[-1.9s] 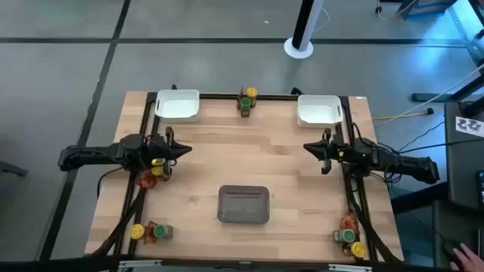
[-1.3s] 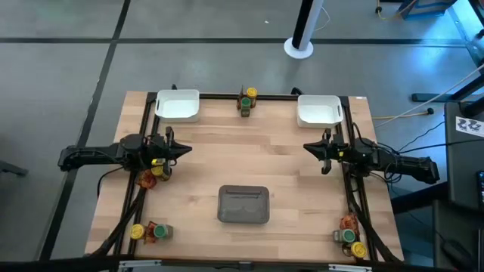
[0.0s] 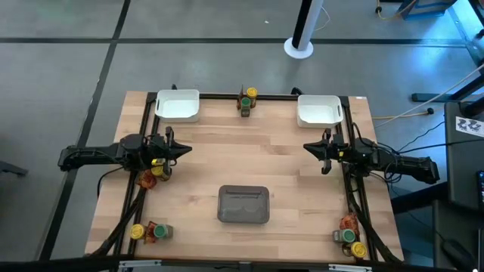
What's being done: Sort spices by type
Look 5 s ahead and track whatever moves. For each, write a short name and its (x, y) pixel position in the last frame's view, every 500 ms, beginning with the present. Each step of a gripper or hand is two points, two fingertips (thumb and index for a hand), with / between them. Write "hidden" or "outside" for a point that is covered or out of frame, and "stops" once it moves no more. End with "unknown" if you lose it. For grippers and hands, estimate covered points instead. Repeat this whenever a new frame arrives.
robot's left gripper: (192, 149)/(192, 149) (192, 149)/(192, 149) (192, 149)/(192, 149) (189, 144)/(189, 145) (184, 135)/(184, 135) (175, 130)/(176, 130) (173, 126)/(173, 127) stops
robot's right gripper: (303, 147)/(303, 146) (303, 147)/(303, 146) (303, 147)/(303, 146) (306, 138)/(306, 137) (306, 131)/(306, 130) (305, 124)/(306, 123) (287, 115)/(287, 114) (273, 103)/(273, 102) (263, 95)/(264, 94) (251, 89)/(252, 88) (246, 90)/(246, 89)

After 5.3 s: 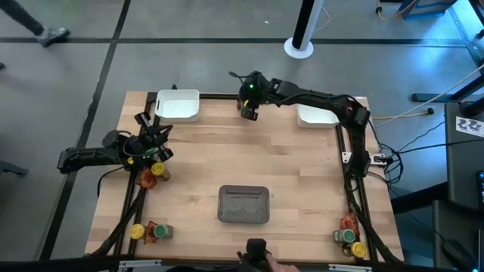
green-lidded spice jar: (246, 107) hidden hidden hidden hidden hidden (246, 107) (246, 107) (246, 107) (254, 105) (267, 102)
robot's right gripper: (245, 100)/(246, 97) (244, 109)/(247, 96) (242, 110)/(245, 96) (243, 111)/(246, 98) (241, 114)/(244, 101) (242, 113)/(245, 99) (242, 112)/(245, 99) (242, 118)/(245, 105) (243, 116)/(244, 108) (249, 113)/(250, 104) (265, 106)/(267, 96)

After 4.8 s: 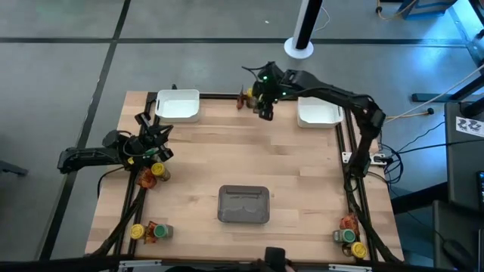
green-lidded spice jar: (259, 104) (279, 99) (302, 95) (305, 99) (306, 103) hidden hidden hidden (306, 107) stops
robot's right gripper: (257, 107)/(259, 98) (277, 101)/(281, 92) (300, 94)/(307, 87) (305, 96)/(314, 91) (304, 101)/(313, 97) (303, 104)/(312, 100) (303, 107)/(312, 103) (302, 107)/(314, 102) (299, 94)/(313, 87) (281, 89)/(293, 81) (270, 93)/(282, 83)

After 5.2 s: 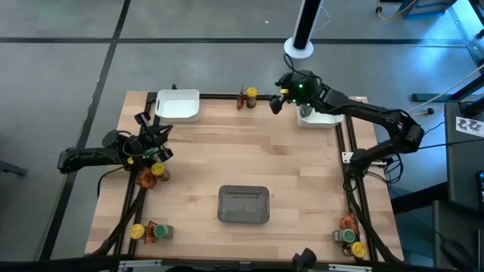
yellow-lidded spice jar: (251, 97) (251, 97) (251, 97) (251, 97) (251, 97) (251, 97) (251, 98) (251, 102) (252, 106) (249, 130) (250, 166)
human hand: outside (271, 269)/(287, 252) (266, 266)/(283, 244) (265, 267)/(282, 241) (264, 268)/(281, 239) (263, 267)/(279, 239) (262, 264)/(278, 241) outside outside outside outside
robot's right gripper: (265, 95)/(275, 85) (252, 93)/(262, 82) (247, 90)/(257, 80) (248, 93)/(257, 83) (248, 97)/(257, 88) (247, 98)/(256, 88) (248, 97)/(254, 90) (249, 94)/(255, 86) (249, 101)/(254, 91) (245, 134)/(247, 123) (246, 174)/(246, 161)

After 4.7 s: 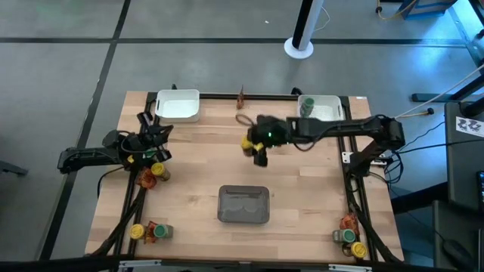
yellow-lidded spice jar: (248, 146) (251, 180) (253, 194) (251, 195) (250, 196) (248, 194) (249, 195) stops
robot's right gripper: (244, 150)/(246, 139) (248, 186)/(248, 173) (250, 200)/(252, 186) (249, 200)/(251, 187) (248, 200)/(251, 187) (246, 199)/(250, 187) (247, 200)/(251, 188) (249, 203)/(253, 189) (247, 203)/(253, 187) (248, 208)/(253, 188) (254, 200)/(259, 180)

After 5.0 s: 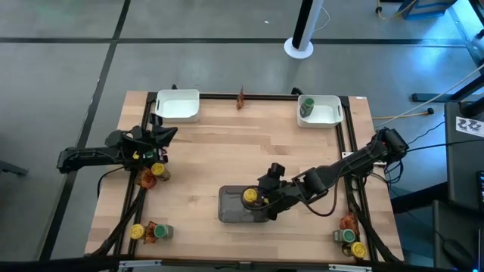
robot's left gripper: (178, 129)/(178, 129) (184, 126)/(185, 136) (199, 121)/(202, 135) (184, 125)/(187, 140) (168, 143)/(172, 156) (161, 152)/(168, 164) (157, 162)/(165, 173) (155, 164)/(162, 176) (159, 169)/(166, 180) (165, 172)/(170, 181) (179, 171)/(183, 181)
robot's right gripper: (254, 200)/(259, 180) (266, 188)/(273, 169) (278, 163)/(286, 145) (271, 160)/(278, 142) (264, 159)/(270, 139) stops

